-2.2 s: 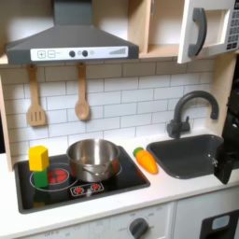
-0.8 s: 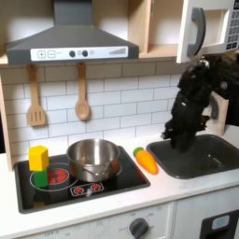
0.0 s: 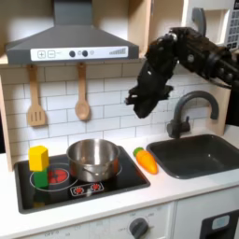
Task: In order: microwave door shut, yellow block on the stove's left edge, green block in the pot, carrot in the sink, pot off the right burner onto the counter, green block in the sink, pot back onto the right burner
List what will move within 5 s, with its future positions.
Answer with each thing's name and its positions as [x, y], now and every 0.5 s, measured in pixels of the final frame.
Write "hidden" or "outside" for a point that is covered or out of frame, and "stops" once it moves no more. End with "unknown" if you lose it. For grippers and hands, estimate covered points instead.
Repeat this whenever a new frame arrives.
gripper: [142, 112] [122, 97] [107, 83] [99, 73] [94, 64] [91, 61] [90, 60] [93, 57] [91, 55] [89, 53] [91, 58]

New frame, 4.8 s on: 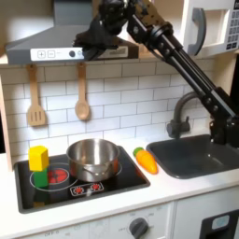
white microwave door: [210, 28] [210, 28] [210, 28] [210, 28] [210, 28] [210, 28] [209, 28] [208, 28] [204, 27] [200, 26] [196, 25]
gripper: [90, 53] [103, 63] [125, 73] [151, 82] [183, 90] [213, 95] [221, 94] [211, 89] [198, 86] [187, 81] [178, 79]

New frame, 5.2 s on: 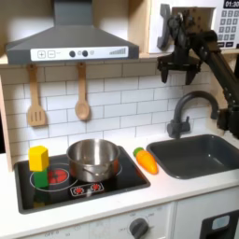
gripper: [176, 79] [175, 83] [171, 85] [159, 96] [136, 102] [114, 108] [94, 117] [80, 125] [76, 128] [76, 128] [69, 130]

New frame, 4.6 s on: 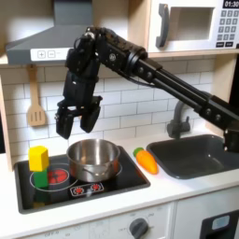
gripper: [76, 128] [66, 131] [49, 138] [38, 144] [34, 152] [33, 158] [32, 161] [27, 159] [21, 161] [19, 161] [26, 157]

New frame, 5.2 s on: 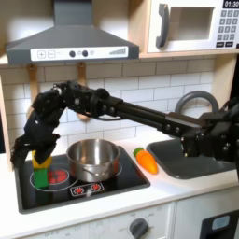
gripper: [28, 159] [33, 157] [36, 155] [39, 157] [41, 156] [41, 155] [40, 151] [41, 150] [38, 154] [38, 156] [40, 163]

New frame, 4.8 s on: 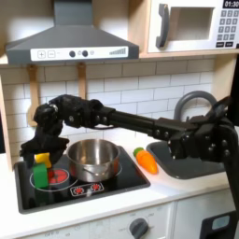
green block: [40, 175] [40, 175] [38, 176] [36, 176] [35, 177] [36, 169] [36, 161] [45, 152] [60, 140] [74, 133] [85, 143]
gripper: [39, 161] [39, 164] [30, 166] [30, 170] [32, 173] [34, 172] [34, 160] [43, 139] [56, 127] [73, 128] [84, 139]

